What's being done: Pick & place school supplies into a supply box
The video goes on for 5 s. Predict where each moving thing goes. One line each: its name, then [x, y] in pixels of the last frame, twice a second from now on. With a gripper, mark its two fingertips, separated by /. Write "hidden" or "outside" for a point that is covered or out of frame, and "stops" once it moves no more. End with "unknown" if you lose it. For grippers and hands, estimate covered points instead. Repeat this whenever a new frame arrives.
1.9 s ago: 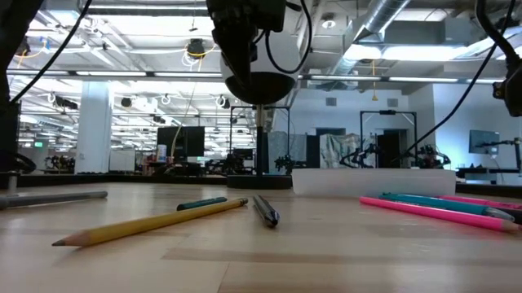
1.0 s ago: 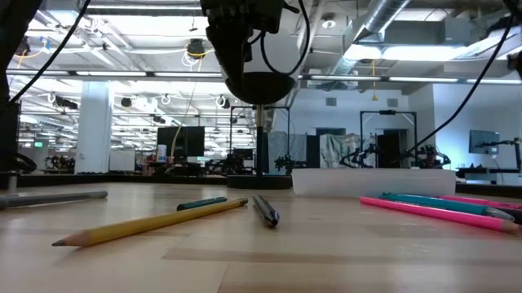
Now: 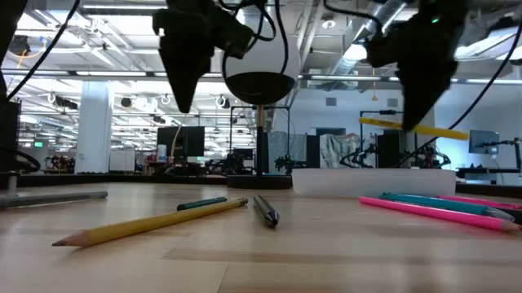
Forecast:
yellow marker: [414, 128] [384, 145] [378, 162] hidden hidden hidden hidden hidden hidden hidden hidden
dark green pen: hidden hidden hidden hidden hidden hidden hidden hidden hidden [7, 195] [37, 188]
robot's left gripper: [182, 112]/[180, 111] [141, 94]/[145, 95] [110, 85]/[115, 86] [82, 79]/[89, 81] outside/[2, 73] outside outside outside outside outside [46, 193]/[47, 193]
robot's right gripper: [406, 129]/[407, 129] [375, 144]/[375, 144] [380, 170]/[381, 169] [379, 152]/[382, 153] [373, 82]/[375, 88] [378, 50]/[379, 59] stops

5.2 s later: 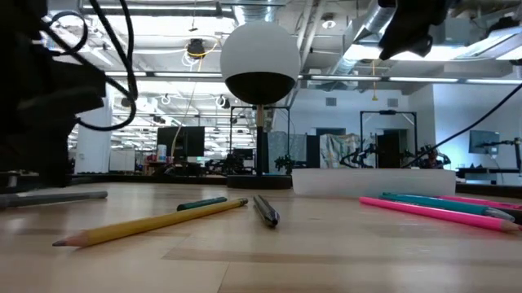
dark green pen: [54, 184] [151, 135] [237, 92] [255, 83] [279, 79] [312, 112] [345, 146] [346, 162] hidden hidden hidden
robot's left gripper: [63, 184]/[64, 184] [164, 124]/[165, 124] [249, 86]/[249, 86] [263, 77]/[264, 76] [287, 70]/[287, 69] [339, 95]/[339, 95] [357, 143]/[357, 143] [345, 154]/[345, 157] [317, 141]/[317, 140] [320, 111]/[321, 107] [328, 101]/[328, 96]
robot's right gripper: [382, 46]/[382, 56] [394, 34]/[392, 46] [416, 41]/[417, 53] [422, 33]/[426, 46] [422, 37]/[430, 50] [471, 67]/[484, 80] outside outside [515, 138]/outside [512, 175]/outside [510, 197]/outside

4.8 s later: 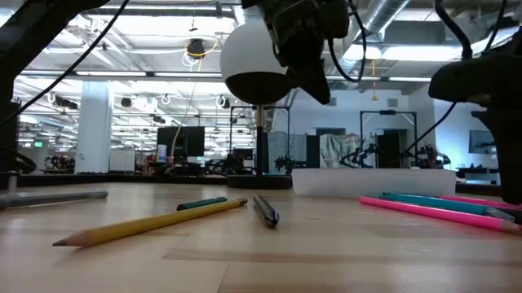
pink marker: [485, 203] [485, 203] [486, 204] [494, 201] [504, 178] [514, 156] [495, 120] [444, 104] [397, 120] [359, 143] [363, 148]
robot's left gripper: [328, 101]/[328, 96] [328, 102]/[328, 97] [323, 104]/[323, 99] [293, 113]/[291, 108] [265, 116]/[263, 111] [269, 116]/[268, 111] [289, 73]/[288, 68] [252, 28]/[250, 22] [184, 60]/[184, 55] [143, 86]/[144, 82] [144, 86]/[146, 83]
robot's right gripper: [515, 200]/outside [505, 196]/outside [519, 220]/outside outside outside outside outside [450, 102]/[450, 102] [390, 129]/[390, 129] [363, 144]/[363, 144] [369, 148]/[371, 148]

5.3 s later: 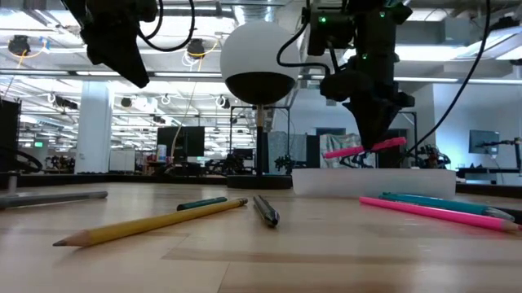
gray capped pen: [42, 199] [42, 199] [42, 199] [42, 199] [51, 200] [57, 203] stops
silver-gray pen: hidden hidden hidden hidden hidden [4, 199] [6, 199] [27, 190] [133, 144] [238, 99] [293, 98]
robot's left gripper: [145, 86]/[147, 83] [125, 93]/[128, 88] [45, 125]/[55, 117] [1, 160]/[17, 152] outside outside outside outside [102, 120]/[102, 120] [255, 87]/[255, 87] [309, 97]/[309, 97]
robot's right gripper: [369, 148]/[373, 148] [363, 142]/[372, 143] [383, 92]/[387, 93] [398, 49]/[402, 53] [405, 43]/[408, 47] [406, 44]/[409, 48] [408, 43]/[410, 47] [409, 42]/[412, 46] [409, 43]/[412, 46] [409, 42]/[412, 46] [420, 37]/[424, 43]

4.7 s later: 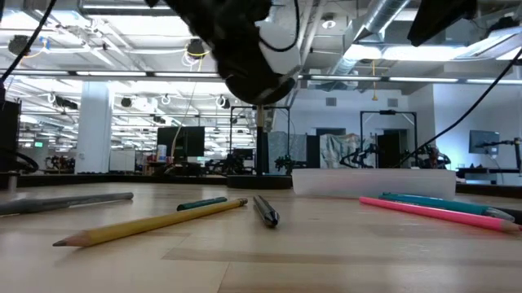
silver-gray pen: [281, 81] [301, 110] [321, 139] [334, 155] hidden hidden hidden hidden hidden hidden hidden
robot's left gripper: [280, 85]/[280, 84] [328, 107]/[328, 107] [331, 146]/[332, 147] [333, 145]/[335, 146] [316, 115]/[316, 115] [247, 118]/[245, 115] [221, 121]/[217, 118] [222, 121]/[218, 118] [222, 121]/[218, 118] [222, 121]/[218, 118] [230, 120]/[227, 117]
robot's right gripper: [412, 40]/[415, 45] [425, 34]/[430, 41] [431, 31]/[438, 40] [429, 30]/[437, 39] [448, 53]/[458, 60] [519, 113]/outside outside outside outside outside outside

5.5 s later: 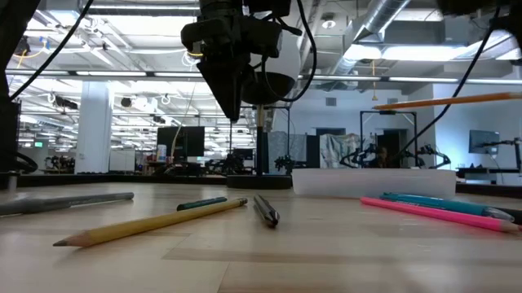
orange pencil: [454, 100] [377, 133] [365, 144] [368, 156] hidden hidden hidden hidden hidden hidden hidden
robot's left gripper: [235, 120]/[231, 117] [218, 122]/[214, 119] [205, 121]/[202, 120] [206, 121]/[202, 120] [208, 121]/[204, 120] [208, 121]/[204, 120] [200, 118]/[196, 115] [192, 104]/[198, 103] [110, 116]/[121, 121] [82, 187]/[94, 192] [96, 179]/[110, 182]
robot's right gripper: outside [431, 126]/[431, 126] [419, 132]/[419, 132] [434, 152]/[434, 152] [430, 160]/[431, 159] [434, 164]/[438, 160] [429, 88]/[437, 90] outside outside outside outside

